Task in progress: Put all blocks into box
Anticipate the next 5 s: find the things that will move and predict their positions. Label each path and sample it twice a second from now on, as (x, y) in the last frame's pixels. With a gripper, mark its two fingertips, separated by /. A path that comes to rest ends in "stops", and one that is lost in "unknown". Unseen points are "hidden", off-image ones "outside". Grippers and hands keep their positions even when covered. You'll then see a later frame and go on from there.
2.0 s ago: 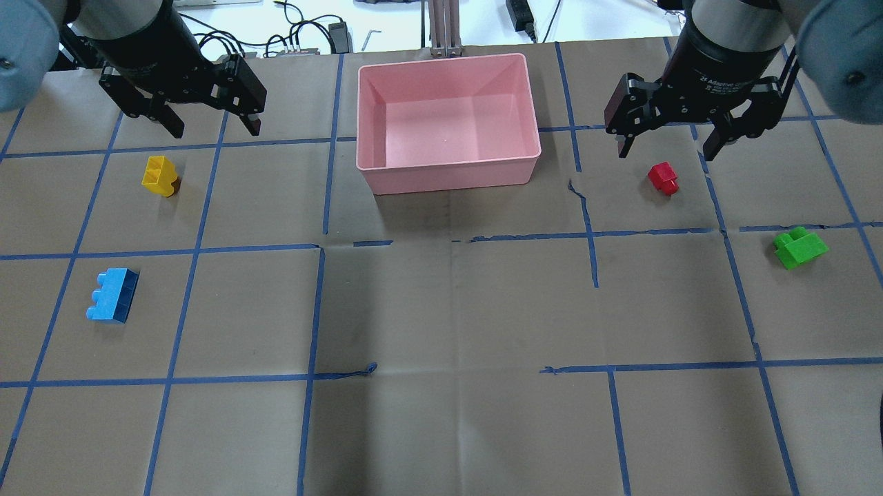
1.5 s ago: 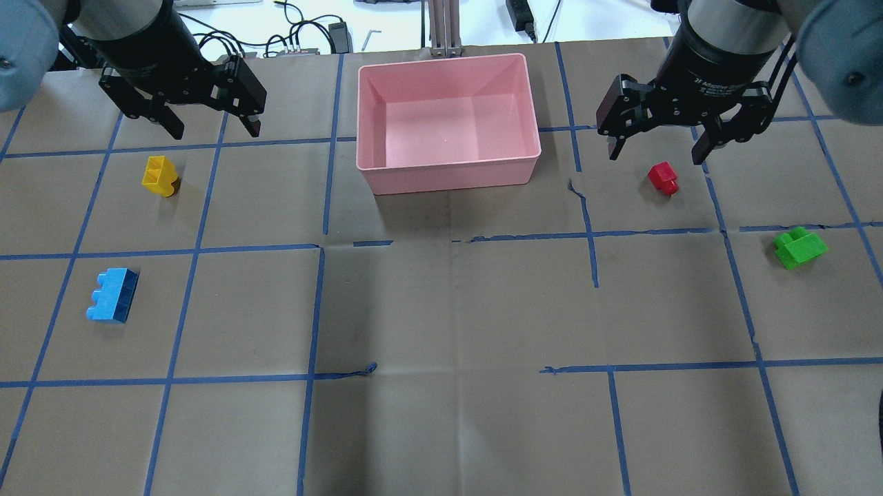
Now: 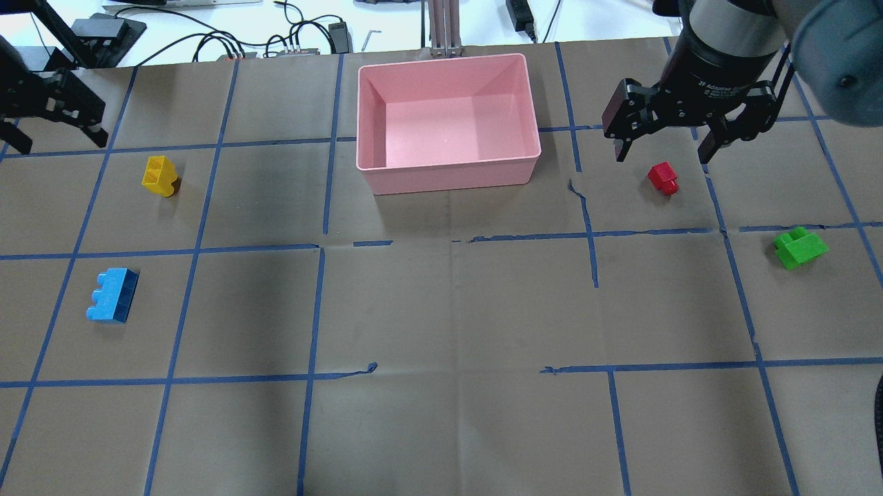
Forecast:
blue block: (113, 295) (113, 295) (113, 295) (113, 295) (113, 295) (113, 295) (109, 295) (109, 271) (152, 182) (228, 128) (348, 110)
green block: (799, 248) (799, 248) (799, 248) (799, 248) (799, 248) (799, 248) (799, 248) (799, 248) (796, 248) (802, 203) (773, 147)
robot's left gripper: (37, 149)/(107, 143) (17, 206)/(76, 203) (52, 251)/(100, 258) (75, 282)/(119, 287) (86, 282)/(129, 287) (94, 286)/(136, 291) (101, 287)/(131, 291) (104, 259)/(132, 264) (148, 169)/(176, 182) (226, 112)/(256, 124) (338, 98)/(369, 105)
robot's right gripper: (621, 156)/(697, 159) (710, 149)/(785, 148) (844, 184)/outside outside (855, 230)/outside (800, 242)/(847, 231) (777, 253)/(822, 243) (772, 251)/(812, 240) (775, 249)/(807, 240) (776, 205)/(810, 194) (747, 150)/(784, 142)

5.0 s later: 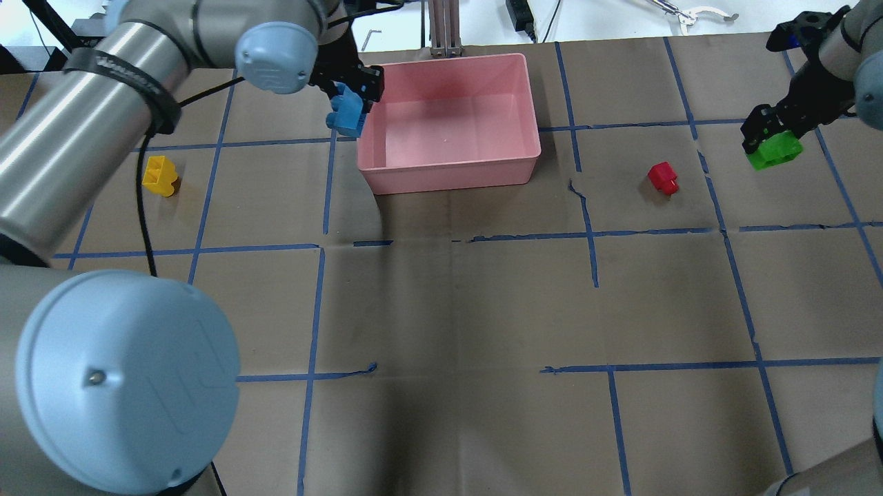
blue block: (348, 110) (410, 131) (422, 141) stops
green block: (773, 147) (748, 143) (695, 145) (634, 141) (568, 132) (502, 124) (488, 133) (474, 143) (465, 149) stops
yellow block: (160, 175) hidden hidden hidden hidden (160, 175) (160, 176) (160, 176) (156, 172) (188, 136) (292, 112)
robot's left gripper: (338, 98)/(369, 105) (406, 124)/(435, 128) (406, 124)/(446, 129) (347, 102)/(395, 109) (223, 123)/(274, 126) (129, 160)/(177, 161) (130, 176)/(174, 178) (146, 175)/(181, 176) (151, 171)/(167, 172) (179, 130)/(196, 134) (297, 97)/(312, 106)
robot's right gripper: (747, 150)/(784, 142) (718, 142)/(763, 140) (667, 143)/(712, 145) (626, 141)/(669, 144) (568, 119)/(608, 122) (484, 118)/(520, 124) (460, 117)/(507, 125) (489, 99)/(540, 105) (578, 104)/(634, 105) (634, 120)/(689, 118) (669, 130)/(716, 119)

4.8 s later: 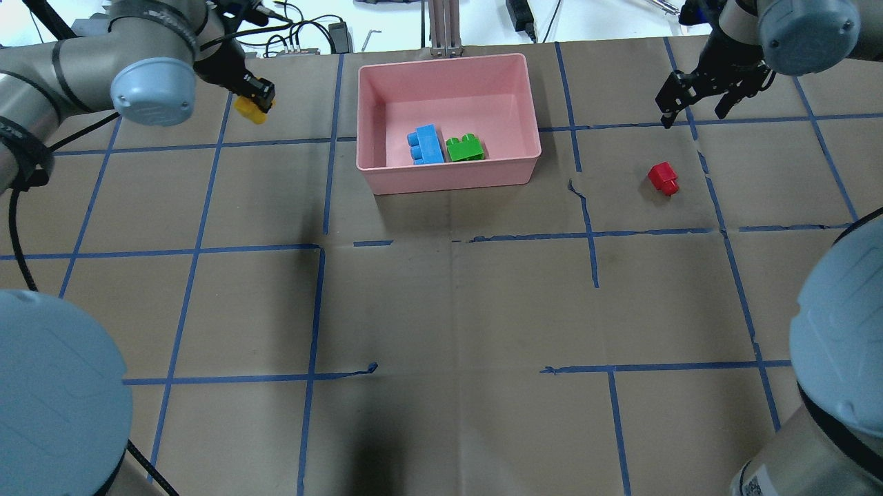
yellow block: (251, 105) (374, 127) (418, 131) (429, 134) (440, 119) (447, 109) stops
red block: (664, 178) (664, 178) (664, 178) (668, 179) (674, 154) (655, 129) (575, 115) (506, 132) (501, 148) (506, 153) (506, 153)
robot's left gripper: (253, 99)/(269, 107) (371, 116)/(386, 126) (416, 121)/(430, 129) (415, 112)/(441, 127) (360, 95)/(402, 121) (256, 90)/(310, 113) (239, 104)/(304, 113) (244, 116)/(311, 121) (241, 131)/(308, 135) stops
robot's right gripper: (665, 124)/(715, 116) (660, 149)/(703, 138) (645, 182)/(685, 172) (652, 186)/(676, 180) (661, 171)/(677, 167) (650, 133)/(669, 129) (560, 119)/(580, 120) (485, 139)/(503, 141) (476, 122)/(517, 127) (514, 106)/(568, 108) (590, 133)/(652, 129)

